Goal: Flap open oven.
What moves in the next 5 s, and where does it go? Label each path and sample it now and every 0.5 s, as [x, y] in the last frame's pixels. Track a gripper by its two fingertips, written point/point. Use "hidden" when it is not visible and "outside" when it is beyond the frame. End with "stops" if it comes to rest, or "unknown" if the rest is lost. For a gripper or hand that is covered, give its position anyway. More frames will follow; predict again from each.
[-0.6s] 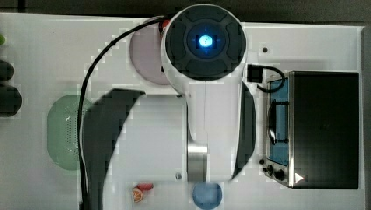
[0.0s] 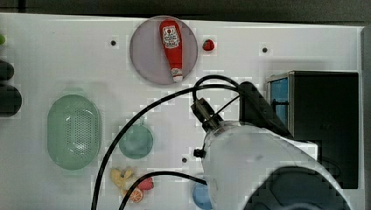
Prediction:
blue oven door with black handle: [278, 121] [278, 121] [278, 121] [278, 121] [278, 121] [278, 121] [278, 121] [278, 121] [273, 121] [258, 121] [248, 120]
gripper: [232, 151]/[206, 115] [223, 139]/[210, 122] [232, 142]/[224, 132] [272, 135]/[261, 129] [298, 136]/[288, 134] [289, 127]/[279, 125] [289, 124]/[279, 123] [288, 125]/[279, 125] [276, 122]/[266, 122] [245, 119]/[237, 120] [227, 124]/[220, 125]

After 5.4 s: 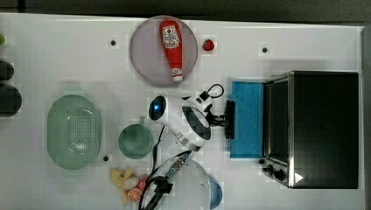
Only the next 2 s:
gripper: [225, 123]/[218, 124] [213, 112]/[205, 108] [198, 107]/[190, 99] [219, 114]/[210, 103] [218, 137]/[210, 126]

